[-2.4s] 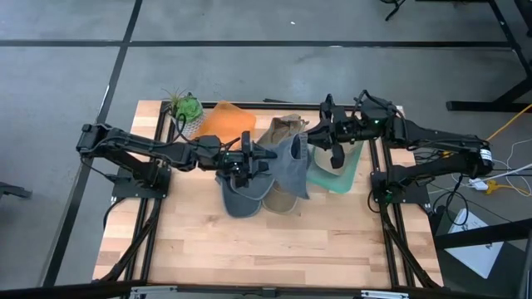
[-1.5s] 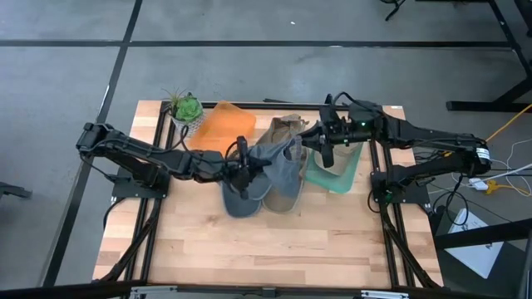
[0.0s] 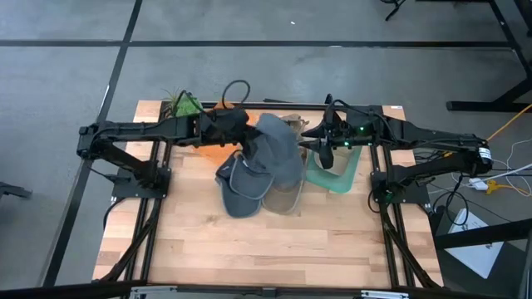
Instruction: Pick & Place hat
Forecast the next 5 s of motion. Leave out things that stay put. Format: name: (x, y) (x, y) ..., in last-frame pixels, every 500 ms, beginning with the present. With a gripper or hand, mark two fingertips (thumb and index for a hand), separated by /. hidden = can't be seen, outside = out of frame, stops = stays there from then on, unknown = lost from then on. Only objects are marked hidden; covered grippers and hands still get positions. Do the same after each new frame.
blue denim cap: (277, 148) (274, 133) (272, 118) (271, 107) (273, 117) (277, 147) (276, 155) (275, 156) (269, 157) (253, 155) (237, 154)
robot's left gripper: (261, 130)/(262, 131) (261, 112)/(262, 112) (258, 96)/(259, 97) (259, 95)/(260, 96) (263, 105)/(263, 106) (255, 144)/(255, 145) (249, 157)/(248, 158) (256, 158)/(255, 159) (253, 160)/(252, 161) (245, 155)/(244, 156) (232, 140)/(232, 140)
robot's right gripper: (299, 144)/(301, 136) (291, 149)/(294, 141) (293, 138)/(298, 131) (285, 138)/(288, 131) (282, 145)/(282, 145) (298, 163)/(297, 163) (298, 167)/(298, 166) (289, 169)/(289, 168) (293, 168)/(292, 164) (300, 165)/(300, 159) (300, 163)/(300, 157)

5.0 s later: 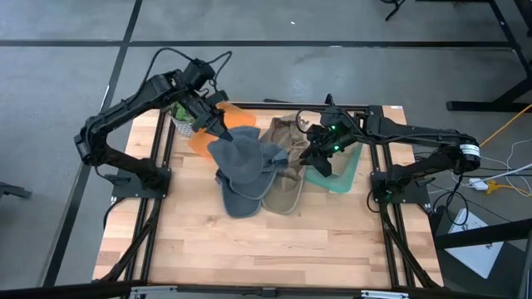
blue denim cap: (237, 154) (236, 155) (232, 153) (222, 143) (214, 141) (218, 139) (222, 136) (227, 134) (230, 130) stops
human hand: outside outside outside outside outside outside outside outside (183, 293)/(188, 287) (185, 291)/(191, 282) (187, 287)/(191, 274)
robot's left gripper: (232, 140)/(232, 140) (228, 130)/(228, 131) (227, 144)/(227, 145) (215, 135)/(214, 136) (207, 122)/(206, 124) (214, 115)/(214, 116) (217, 121)/(216, 123) (225, 122)/(225, 123) (232, 108)/(232, 109) stops

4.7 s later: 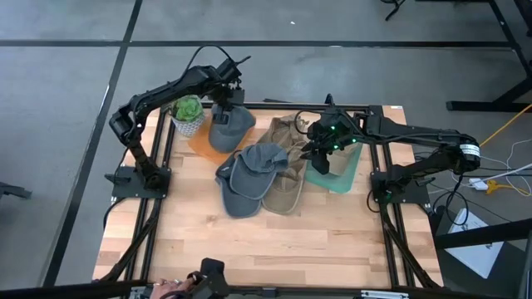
tan cap: (283, 179) (283, 179) (283, 179) (283, 179) (283, 179) (283, 179) (284, 178) (288, 167) (287, 151) (286, 135) (290, 154)
robot's left gripper: (233, 107)/(233, 108) (230, 103)/(230, 106) (232, 98)/(232, 107) (235, 80)/(237, 92) (242, 103)/(243, 116) (245, 115)/(246, 128) (246, 120)/(247, 133) (247, 124)/(247, 137) stops
robot's right gripper: (301, 157)/(302, 150) (301, 157)/(302, 150) (301, 157)/(302, 150) (305, 153)/(307, 147) (307, 148)/(311, 143) (307, 151)/(312, 146) (308, 149)/(309, 149) (305, 132)/(305, 132) (296, 115)/(296, 115) (289, 110)/(289, 110) (300, 119)/(300, 118)

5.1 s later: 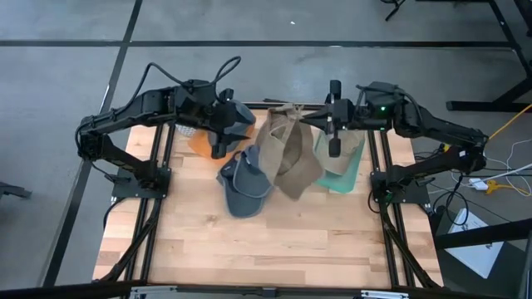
tan cap: (290, 158) (288, 146) (287, 150) (286, 147) (287, 149) (283, 149) (273, 157) (263, 167) (258, 171) (258, 170) (263, 163)
robot's left gripper: (251, 125)/(250, 138) (267, 133)/(268, 145) (267, 132)/(268, 144) (263, 126)/(264, 138) (273, 130)/(273, 142) (272, 129)/(272, 130) (254, 129)/(254, 129) (250, 148)/(250, 148) (252, 147)/(252, 147) (252, 148)/(252, 148) (242, 166)/(242, 167)
robot's right gripper: (300, 118)/(300, 118) (293, 120)/(293, 119) (292, 122)/(292, 122) (292, 122)/(292, 122) (291, 123)/(292, 123) (291, 124)/(291, 124) (292, 141)/(292, 133) (282, 149)/(282, 137) (274, 168)/(270, 157) (271, 162)/(271, 162) (276, 148)/(276, 148)

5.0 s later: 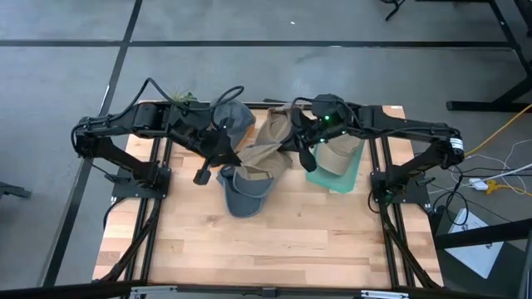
tan cap: (263, 163) (270, 155) (267, 158) (267, 158) (267, 156) (268, 156) (268, 160) (268, 156) (269, 152) (265, 139) (264, 135)
robot's left gripper: (242, 166)/(242, 167) (242, 160)/(240, 166) (259, 135)/(258, 151) (269, 134)/(268, 151) (271, 133)/(270, 145) (273, 133)/(272, 141) (277, 138)/(272, 155) (276, 146)/(275, 150) (268, 141)/(268, 142) (259, 121)/(259, 122) (257, 115)/(258, 117)
robot's right gripper: (276, 147)/(276, 147) (281, 138)/(281, 137) (279, 141)/(279, 141) (277, 146)/(277, 145) (277, 146)/(277, 146) (278, 149)/(278, 148) (278, 152)/(278, 151) (277, 151)/(277, 151) (285, 155)/(284, 152) (283, 145)/(283, 139) (278, 138)/(280, 133)

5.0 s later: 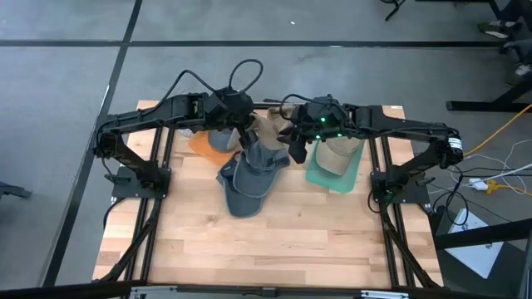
tan cap: (264, 135) (262, 135) (261, 135) (259, 135) (263, 154) (265, 169) (268, 178) (273, 180) (285, 178) (318, 164) (327, 151)
robot's left gripper: (257, 115)/(258, 117) (256, 113)/(257, 114) (253, 118)/(254, 119) (247, 112)/(247, 113) (253, 144)/(253, 145) (268, 153)/(268, 154) (271, 159)/(270, 160) (271, 160)/(270, 162) (272, 155)/(271, 162) (269, 140)/(269, 149) (265, 129)/(265, 136)
robot's right gripper: (278, 138)/(280, 133) (276, 140)/(278, 136) (284, 135)/(284, 135) (290, 145)/(290, 143) (286, 148)/(287, 139) (273, 165)/(269, 150) (269, 171)/(263, 160) (268, 169)/(268, 167) (276, 172)/(276, 172) (306, 150)/(306, 150) (331, 128)/(331, 128)

